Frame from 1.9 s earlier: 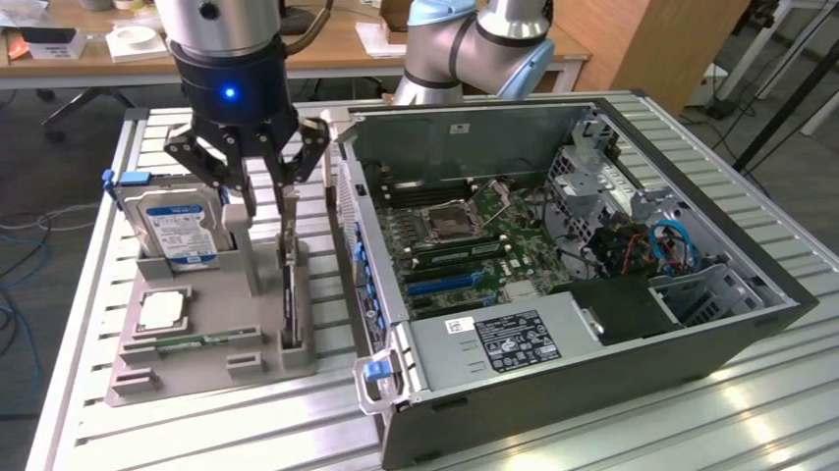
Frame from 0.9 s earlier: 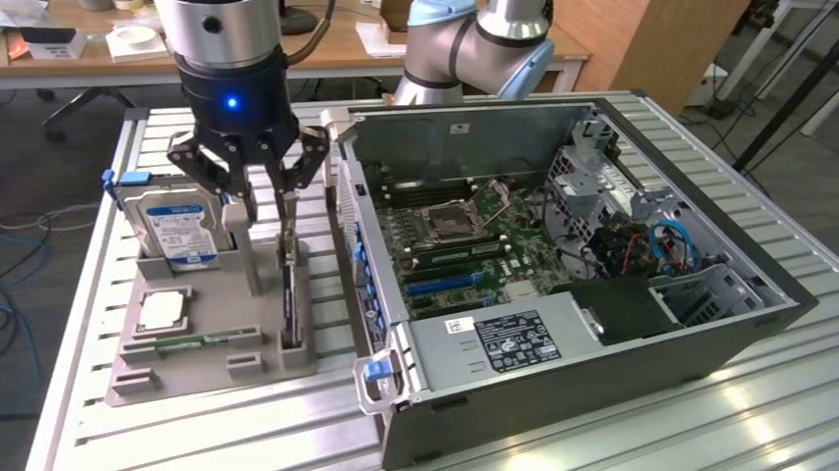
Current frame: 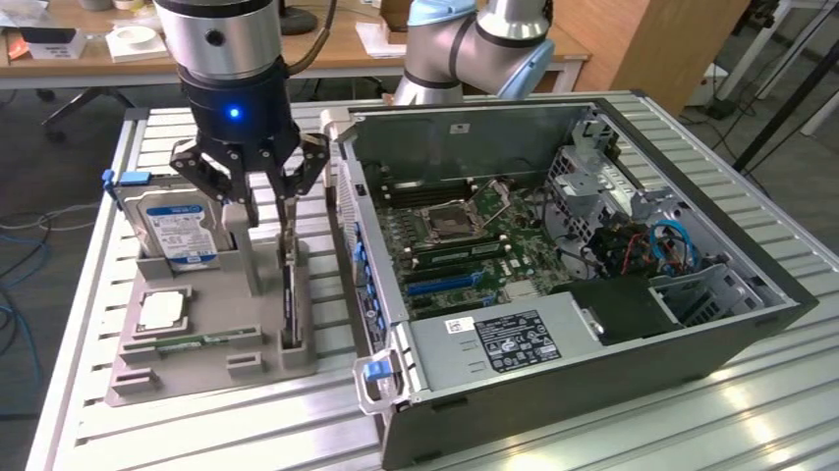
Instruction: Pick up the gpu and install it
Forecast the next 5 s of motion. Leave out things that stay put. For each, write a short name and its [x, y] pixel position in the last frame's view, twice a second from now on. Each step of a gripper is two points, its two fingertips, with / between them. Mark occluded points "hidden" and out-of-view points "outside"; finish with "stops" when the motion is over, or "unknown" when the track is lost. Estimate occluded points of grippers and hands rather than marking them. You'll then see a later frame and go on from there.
gripper: [284, 223]/[258, 225] [284, 224]/[258, 226] [285, 228]/[259, 231] [285, 234]/[259, 236] [286, 237]/[259, 240] [286, 240]/[259, 243] stops

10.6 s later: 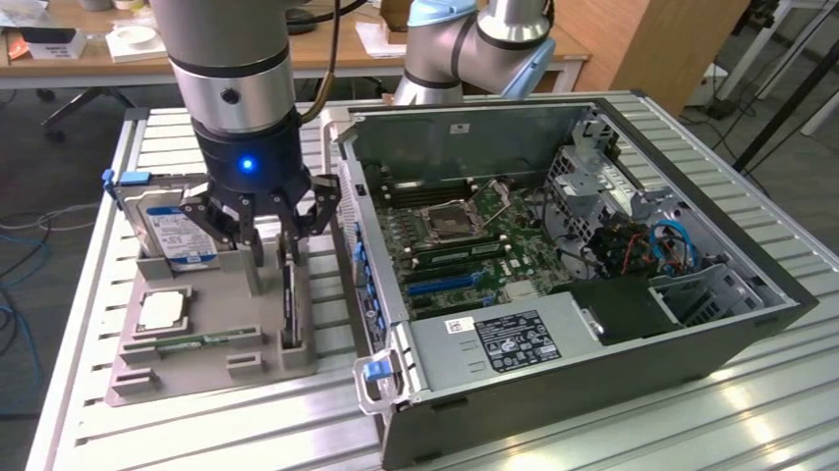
gripper: [296, 260]/[263, 264] [296, 262]/[264, 265] [297, 266]/[265, 269] [299, 265]/[266, 269] [301, 265]/[268, 269] [301, 268]/[269, 271] [301, 271]/[270, 274] stops

